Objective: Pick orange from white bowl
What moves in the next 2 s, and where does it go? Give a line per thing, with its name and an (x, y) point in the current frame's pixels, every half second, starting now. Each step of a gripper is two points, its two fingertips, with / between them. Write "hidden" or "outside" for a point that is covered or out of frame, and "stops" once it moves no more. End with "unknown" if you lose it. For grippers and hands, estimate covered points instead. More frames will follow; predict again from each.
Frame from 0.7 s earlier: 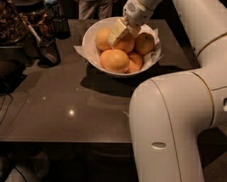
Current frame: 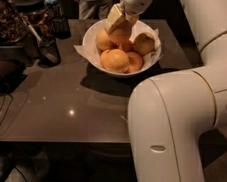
orange: (120, 32) (115, 27) (112, 20) (111, 13) (112, 10)
robot gripper: (107, 32)/(132, 26) (102, 28)/(127, 22) (98, 21)/(125, 15) (95, 14)/(125, 8) (95, 9)/(127, 6)

